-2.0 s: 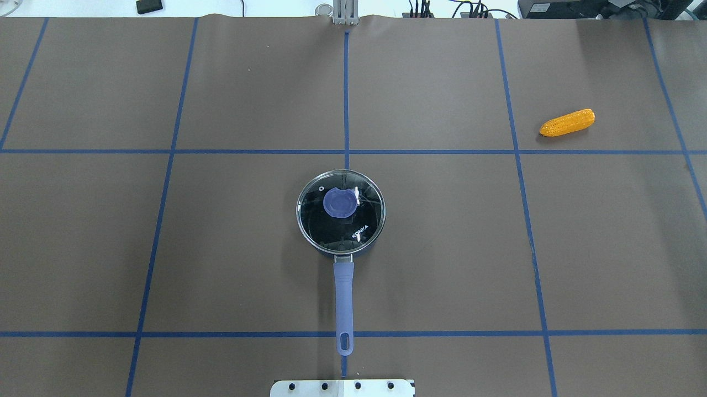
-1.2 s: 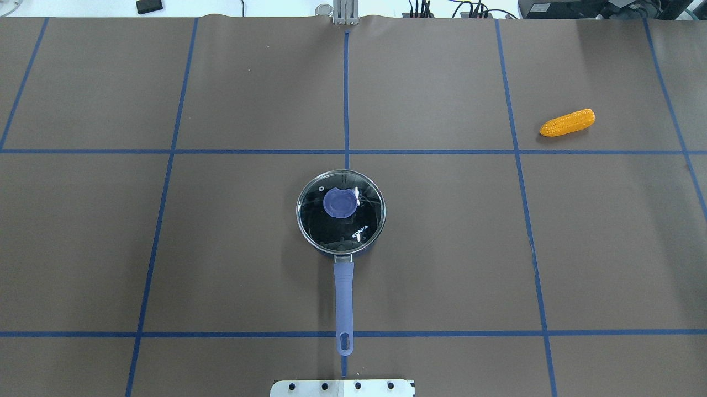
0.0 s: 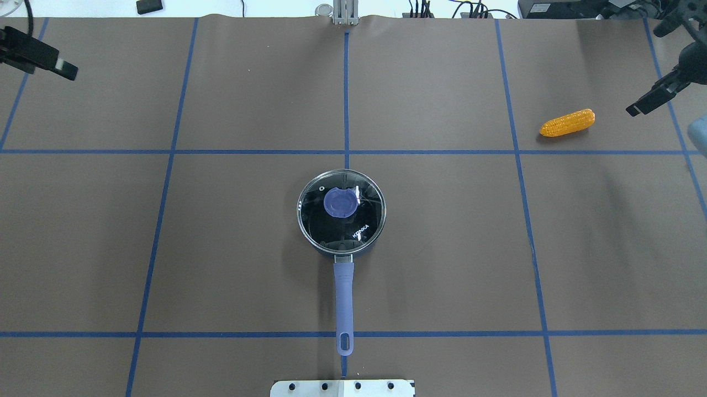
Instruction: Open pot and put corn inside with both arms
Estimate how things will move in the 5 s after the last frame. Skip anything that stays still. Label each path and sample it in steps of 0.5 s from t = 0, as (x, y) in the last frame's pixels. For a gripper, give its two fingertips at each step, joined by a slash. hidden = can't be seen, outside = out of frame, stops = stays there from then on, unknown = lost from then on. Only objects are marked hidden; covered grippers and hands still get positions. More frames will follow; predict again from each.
yellow corn cob: (567, 122) (567, 122) (567, 122) (567, 122) (567, 122) (567, 122) (567, 122) (567, 122) (566, 123) (565, 117) (576, 89)
robot's left gripper: (33, 67)/(71, 74) (130, 107)/(173, 111) (198, 150)/(245, 157) (241, 170)/(290, 176) (246, 171)/(295, 176) stops
robot's right gripper: (631, 112)/(658, 88) (611, 108)/(628, 77) (590, 101)/(600, 68) (568, 114)/(575, 82) (560, 126)/(565, 94) (557, 131)/(562, 99) (557, 135)/(561, 103) (556, 138)/(560, 109) (556, 137)/(559, 114) (555, 129)/(557, 116) (558, 87)/(563, 75)

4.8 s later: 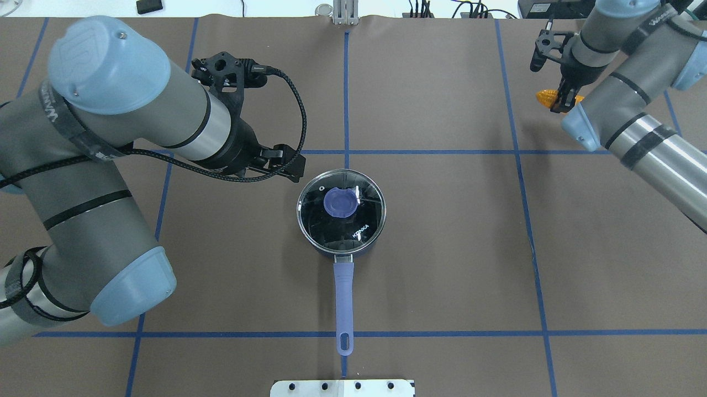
yellow corn cob: (563, 101) (593, 72) (625, 77) (648, 84) (647, 83) (646, 82) (645, 81) (644, 81) (641, 79) (637, 78) (584, 76)
glass lid with blue knob: (341, 211) (341, 211) (341, 211) (341, 211) (341, 211) (342, 211) (343, 211) (344, 211) (341, 208) (336, 204) (295, 191)
robot's left gripper: (247, 171)/(296, 176) (263, 168)/(313, 171) (298, 165)/(346, 169) (313, 176)/(359, 181) (317, 195)/(362, 202) (320, 207)/(364, 214) (325, 209)/(361, 215) (327, 209)/(359, 214) (326, 201)/(359, 207) (317, 195)/(350, 201) (276, 183)/(307, 191)
robot's right gripper: (554, 110)/(557, 97) (573, 73)/(582, 64) (618, 82)/(631, 76) (627, 81)/(641, 77) (626, 81)/(640, 76) (624, 79)/(638, 74) (623, 79)/(637, 74) (623, 79)/(637, 74) (622, 78)/(635, 73) (613, 75)/(627, 71) (563, 73)/(578, 70)

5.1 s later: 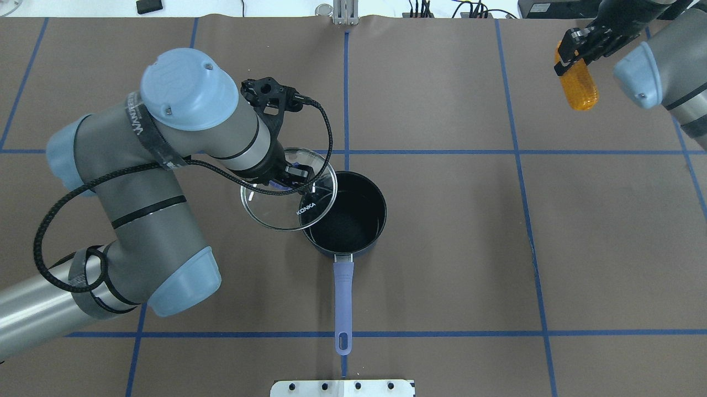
yellow corn cob: (576, 76) (508, 95) (441, 115) (382, 140) (358, 161) (336, 180) (336, 191) (343, 198) (349, 199) (351, 195) (354, 192)
glass lid with blue knob: (288, 189) (248, 174) (197, 163) (148, 159) (120, 162) (94, 166) (90, 168) (90, 169) (92, 169) (95, 171) (99, 172)
robot's left gripper: (271, 181)/(303, 189) (232, 164)/(261, 174) (180, 152)/(207, 164) (131, 149)/(154, 162) (98, 153)/(118, 166) (75, 155)/(93, 168) (71, 158)/(89, 171) (71, 158)/(89, 172) (71, 156)/(89, 171) (70, 155)/(90, 171) (66, 148)/(88, 166)
robot's right gripper: (557, 73)/(572, 70) (493, 85)/(509, 84) (427, 104)/(444, 105) (373, 125)/(390, 127) (342, 143)/(359, 146) (327, 160)/(345, 163) (326, 171)/(344, 173) (337, 180)/(355, 182) (339, 185)/(358, 187) (338, 189)/(359, 190) (326, 188)/(369, 190)

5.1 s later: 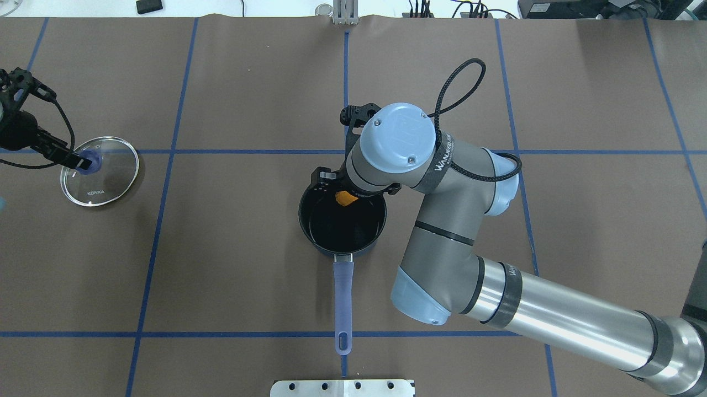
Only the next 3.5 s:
yellow corn cob: (355, 192) (344, 218) (336, 220) stops
robot's left gripper: (65, 148)/(88, 165) (65, 146)/(87, 164) (35, 125)/(59, 141) outside/(13, 115) outside outside outside outside
robot's right gripper: (326, 188)/(370, 191) (341, 173)/(390, 177) (417, 131)/(466, 131) (551, 115)/(597, 106) (669, 102)/outside outside outside outside

